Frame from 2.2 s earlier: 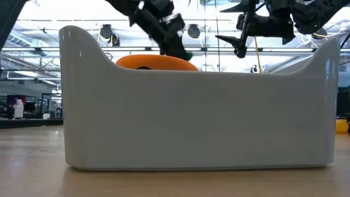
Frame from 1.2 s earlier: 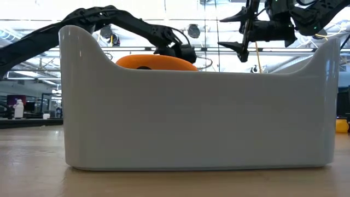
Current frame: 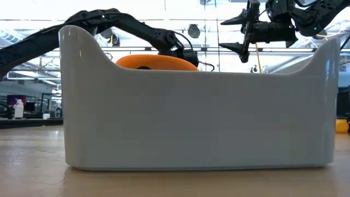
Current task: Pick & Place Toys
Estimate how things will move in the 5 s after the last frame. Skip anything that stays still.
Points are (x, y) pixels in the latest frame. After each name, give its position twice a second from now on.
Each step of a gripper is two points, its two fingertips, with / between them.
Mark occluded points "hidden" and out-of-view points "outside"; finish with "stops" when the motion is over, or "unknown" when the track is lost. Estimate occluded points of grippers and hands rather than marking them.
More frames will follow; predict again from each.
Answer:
robot's left gripper: (178, 109)/(183, 110) (198, 37)/(203, 27) outside outside outside outside outside outside outside outside outside
robot's right gripper: (220, 24)/(219, 43) (220, 24)/(218, 43) (220, 24)/(218, 43) (220, 24)/(218, 43) (220, 24)/(218, 43) (220, 24)/(218, 43) (219, 27)/(219, 46) (219, 17)/(218, 36) (233, 28)/(241, 41) (299, 76)/(301, 75) outside/(340, 95)

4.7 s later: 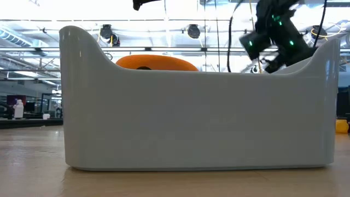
robot's left gripper: outside (166, 0)/outside (167, 3)/outside stops
robot's right gripper: (326, 87)/(320, 86) outside/(340, 102) (334, 114)/(327, 111) (336, 117)/(329, 113) (334, 121)/(327, 118) (332, 121)/(328, 119) (331, 120)/(329, 119) (331, 119)/(331, 119) (325, 108)/(324, 107) (336, 105)/(347, 101) (349, 107)/outside

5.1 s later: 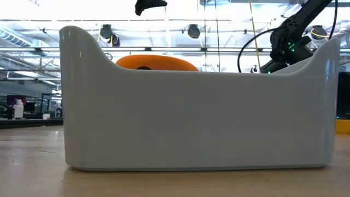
yellow toy block: (343, 126) (343, 126) (343, 126) (343, 126) (343, 126) (343, 126) (343, 126) (337, 126) (328, 126) hidden hidden
robot's right gripper: outside (336, 111)/(347, 109) (345, 93)/outside outside outside outside outside (345, 116)/(345, 116) (313, 112)/(313, 112) (304, 106)/(304, 106) (288, 92)/(298, 93)

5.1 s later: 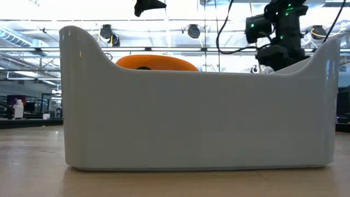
yellow toy block: hidden hidden hidden hidden hidden hidden hidden (206, 30) (204, 15) (206, 3) (210, 0)
robot's left gripper: (167, 5)/outside (167, 5)/outside (166, 6)/outside (166, 7)/outside (166, 6)/outside (166, 7)/outside (166, 7)/outside (172, 5)/outside (194, 18)/outside (207, 7)/outside outside
robot's right gripper: (287, 89)/(299, 89) (304, 99)/(324, 98) (307, 115)/(330, 115) (311, 123)/(335, 122) (316, 123)/(328, 122) (307, 114)/(319, 114) (254, 78)/(260, 84) (211, 33)/(212, 41) (205, 10)/(204, 19) outside/(207, 4) outside

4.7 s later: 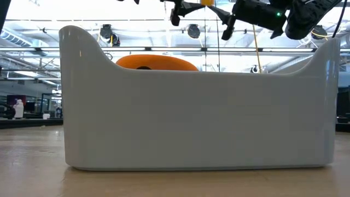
yellow toy block: (207, 1) (211, 0) (212, 0) (212, 0) (212, 0) hidden hidden (189, 20) hidden hidden hidden
robot's left gripper: (206, 2)/outside outside outside outside outside outside outside (180, 39)/(183, 34) (173, 59)/(176, 56) (174, 79)/(177, 77) (163, 99)/(166, 98)
robot's right gripper: outside/(208, 4) outside outside outside outside outside/(210, 1) outside/(216, 2) (215, 0)/(211, 18) (213, 10)/(210, 27) (211, 28)/(210, 44) (212, 39)/(212, 54)

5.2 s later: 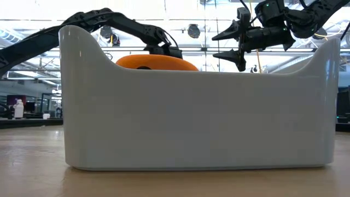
robot's left gripper: (160, 101)/(164, 100) (159, 101)/(163, 100) (160, 101)/(165, 100) (161, 99)/(169, 96) (161, 69)/(167, 63) (141, 17)/(145, 9) (104, 13)/(109, 3) (91, 30)/(98, 19) (108, 42)/(115, 30) (114, 48)/(121, 40) (116, 51)/(121, 45)
robot's right gripper: (212, 39)/(212, 54) (212, 40)/(212, 55) (211, 41)/(213, 56) (211, 41)/(213, 56) (211, 41)/(213, 56) (211, 41)/(213, 56) (211, 41)/(213, 56) (215, 34)/(213, 51) (237, 42)/(240, 58) (248, 69)/(260, 80) (252, 93)/(267, 98)

